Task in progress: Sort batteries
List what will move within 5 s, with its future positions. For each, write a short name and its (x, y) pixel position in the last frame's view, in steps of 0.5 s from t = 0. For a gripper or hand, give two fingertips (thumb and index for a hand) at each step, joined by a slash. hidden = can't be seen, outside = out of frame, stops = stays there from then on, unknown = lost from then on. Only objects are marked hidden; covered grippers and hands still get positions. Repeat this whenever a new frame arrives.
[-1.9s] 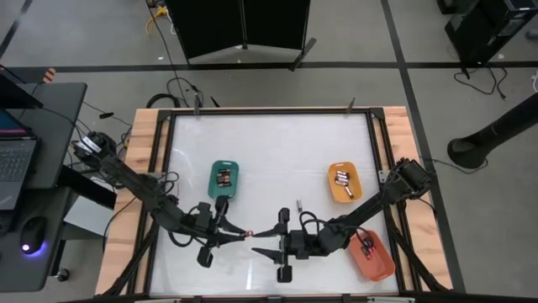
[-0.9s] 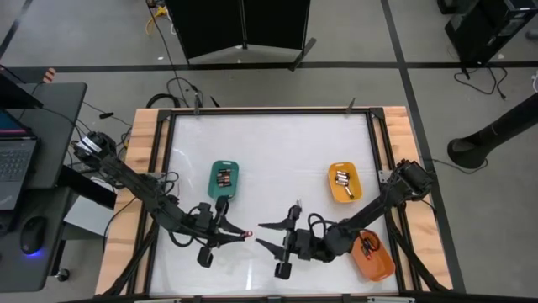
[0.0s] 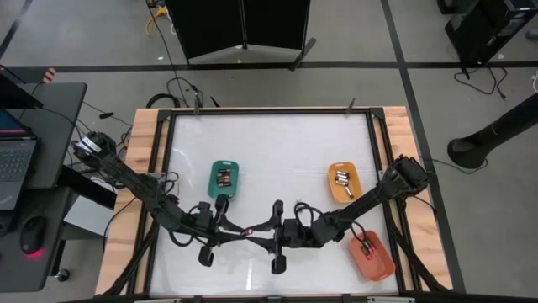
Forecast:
pink and black battery: (248, 232) (249, 231) (255, 228) (285, 225) hidden hidden hidden hidden hidden hidden hidden
robot's left gripper: (246, 232)/(245, 236) (247, 230)/(246, 234) (249, 227)/(247, 237) (249, 222)/(248, 233) (254, 215)/(253, 226) (256, 209)/(255, 219) (257, 198)/(257, 208) stops
robot's right gripper: (246, 237)/(247, 228) (245, 234)/(245, 228) (249, 232)/(250, 226) (282, 225)/(284, 221) (305, 235)/(306, 231) (330, 245)/(332, 241) (357, 244)/(359, 241) (361, 254)/(364, 252) (368, 254)/(371, 252) (366, 252)/(369, 249) (364, 254)/(367, 252)

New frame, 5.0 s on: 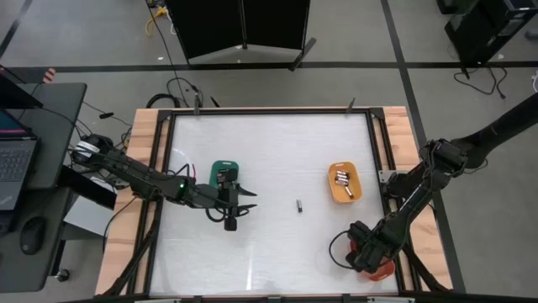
robot's left gripper: (257, 195)/(257, 204) (257, 195)/(257, 204) (257, 195)/(257, 204) (257, 195)/(257, 204) (256, 195)/(256, 204) (253, 199)/(253, 204) (246, 208)/(246, 209) (238, 200)/(238, 200) (230, 197)/(230, 198) (230, 197)/(229, 197) (225, 195)/(225, 195)
robot's right gripper: (364, 254)/(367, 252) (364, 254)/(368, 249) (363, 256)/(369, 250) (364, 254)/(369, 249) (364, 250)/(365, 250) (356, 240)/(356, 240) (320, 215)/(320, 215) (301, 204)/(304, 202) (297, 205)/(303, 200) (297, 204)/(303, 200) (301, 202)/(303, 200)

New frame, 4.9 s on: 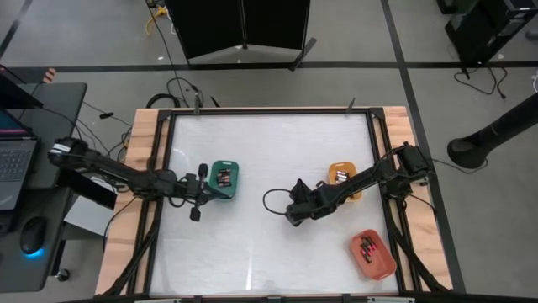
robot's left gripper: (226, 196)/(226, 196) (220, 193)/(220, 193) (214, 190)/(214, 190) (210, 186)/(210, 186) (210, 184)/(210, 184) (210, 184)/(210, 184) (210, 184)/(210, 184) (210, 184)/(210, 184) (211, 178)/(211, 178) (211, 172)/(211, 172) (211, 166)/(211, 166)
robot's right gripper: (300, 202)/(302, 200) (309, 196)/(311, 194) (327, 183)/(329, 181) (342, 172)/(344, 170) (340, 179)/(342, 178) (342, 179)/(344, 177) (341, 181)/(346, 177) (329, 183)/(331, 179) (308, 174)/(309, 174) (309, 165)/(309, 165) (323, 164)/(323, 164)

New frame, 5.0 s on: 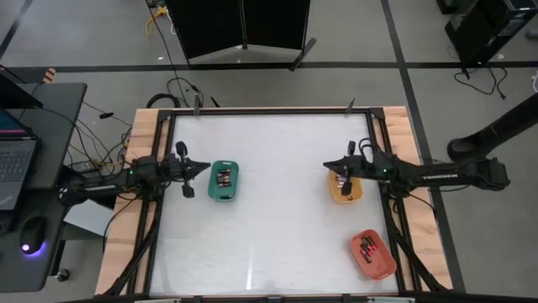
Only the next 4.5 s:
human hand: outside outside outside outside outside (34, 287)/(19, 271) (40, 263)/(24, 245) (43, 246)/(30, 226) (38, 244)/(30, 224) (37, 244)/(30, 225)
robot's left gripper: (211, 166)/(211, 166) (210, 165)/(210, 165) (209, 159)/(210, 160) (209, 158)/(209, 159) stops
robot's right gripper: (323, 164)/(323, 164) (332, 161)/(332, 161) (334, 155)/(334, 155) stops

